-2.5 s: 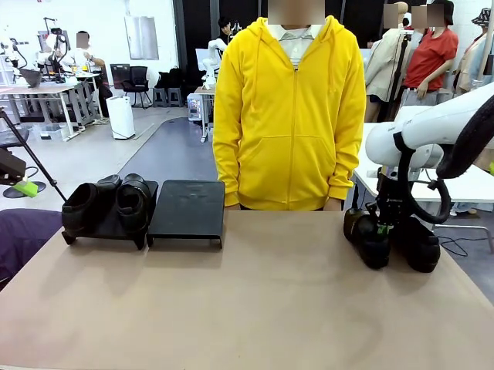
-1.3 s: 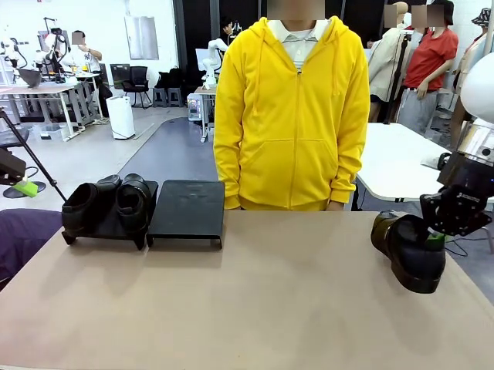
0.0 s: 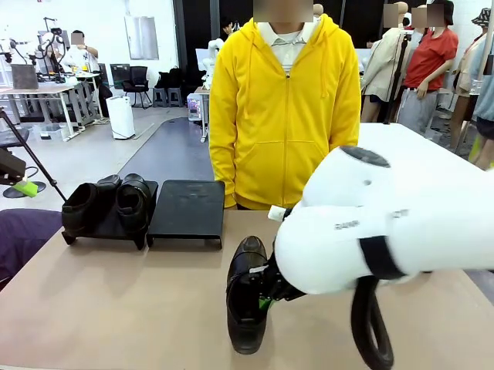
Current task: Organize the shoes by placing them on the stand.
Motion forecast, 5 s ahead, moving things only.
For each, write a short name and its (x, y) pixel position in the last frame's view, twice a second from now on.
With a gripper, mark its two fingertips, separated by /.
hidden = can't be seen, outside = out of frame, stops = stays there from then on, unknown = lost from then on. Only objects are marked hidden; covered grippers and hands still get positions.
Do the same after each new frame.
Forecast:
black leather shoe: (248, 295) (239, 302) (235, 307) stops
robot's left gripper: (35, 192)/outside (35, 193)/outside (35, 193)/outside (35, 193)/outside (34, 192)/outside (34, 192)/outside (34, 192)/outside (34, 192)/outside (34, 192)/outside (125, 218)/(74, 236) (289, 298)/(239, 299)
robot's right gripper: (266, 309)/(265, 308) (252, 312)/(251, 312) (250, 314)/(241, 312) (261, 312)/(233, 307) (372, 301)/(333, 293) outside/(463, 232) (492, 235)/(465, 210) stops

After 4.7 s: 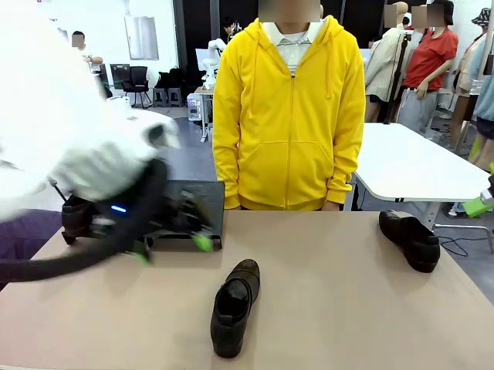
black leather shoe: (235, 308) (235, 308) (235, 308) (235, 308) (235, 308) (235, 308) (238, 309) (239, 309) (245, 273) (161, 254) (96, 237)
robot's left gripper: (210, 248)/(158, 260) (301, 321)/(254, 318) (284, 321)/(242, 313) (287, 308)/(246, 302) (277, 307)/(238, 299) (274, 320)/(242, 314) (264, 317)/(252, 315) (256, 314)/(255, 314) (264, 273)/(262, 272) (162, 225)/(160, 225) (109, 232)/(108, 232)

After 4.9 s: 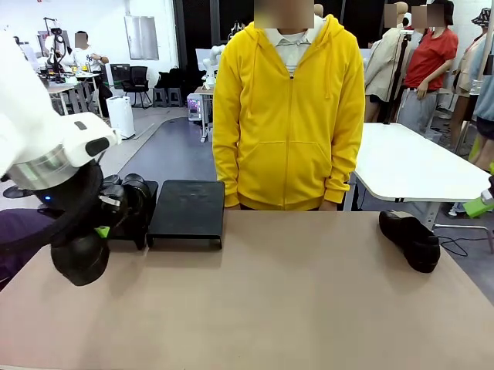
black leather shoe: (93, 238) (108, 237) (143, 208) (156, 201) (162, 202) (164, 203) stops
robot's left gripper: (103, 231)/(101, 231) (121, 234)/(120, 233) (157, 201)/(155, 201) (173, 200)/(172, 200) (169, 200)/(168, 199) (170, 201)/(169, 201) (174, 199)/(172, 199) (179, 200)/(169, 198) (188, 198)/(164, 195) (193, 198)/(161, 193) (119, 169)/(88, 173)

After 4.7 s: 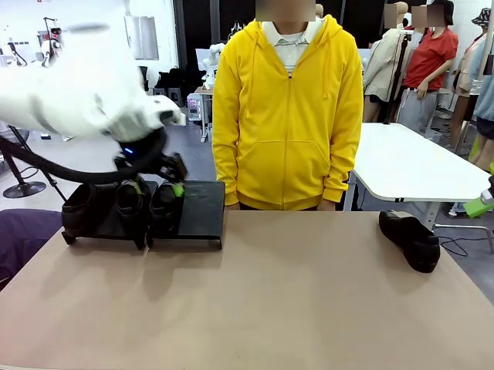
robot's left gripper: (181, 193)/(148, 190) (78, 163)/(48, 173) (36, 209)/(2, 230) (36, 209)/(2, 230) (36, 209)/(2, 230) (33, 225)/outside (39, 207)/(6, 229) stops
robot's right gripper: outside/(468, 212) outside/(468, 212) outside/(468, 212) outside/(468, 212) outside/(468, 212) outside/(465, 214) (436, 243)/(403, 241) (435, 232)/(405, 236) (426, 229)/(397, 233) (420, 227)/(393, 231) (422, 233)/(395, 236)

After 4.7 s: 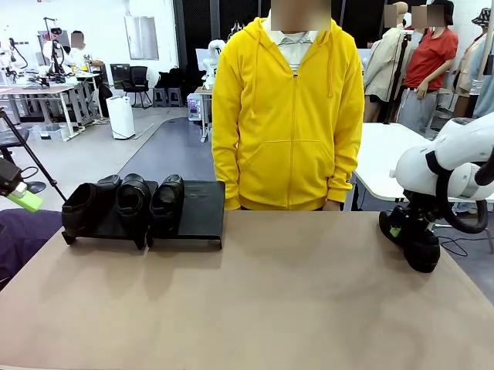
black leather shoe: (411, 240) (411, 240) (411, 240) (415, 238) (435, 224) (451, 234) (466, 251) (387, 252) (270, 288) (252, 294) (252, 299)
robot's right gripper: (422, 229)/(395, 233) (419, 234)/(395, 236) (412, 237)/(400, 239) (407, 238)/(406, 238) (423, 216)/(422, 216) (472, 245)/(471, 244) (471, 247)/(469, 247) (376, 250)/(374, 250) (267, 283)/(265, 283) (239, 294)/(237, 294) (238, 301)/(236, 301)

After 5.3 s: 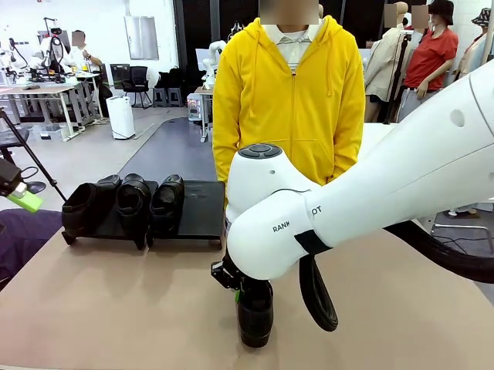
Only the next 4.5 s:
robot's left gripper: (39, 208)/(5, 229) (39, 208)/(5, 229) (39, 208)/(5, 229) (39, 208)/(5, 229) (39, 208)/(5, 229) (39, 208)/(5, 229) (39, 208)/(5, 229) (87, 225)/(51, 243) (231, 314)/(182, 318) (246, 322)/(199, 323)
robot's right gripper: (239, 300)/(237, 300) (245, 301)/(232, 300) (267, 274)/(233, 272) (422, 248)/(379, 235) outside/(466, 216) (487, 246)/(446, 224) stops

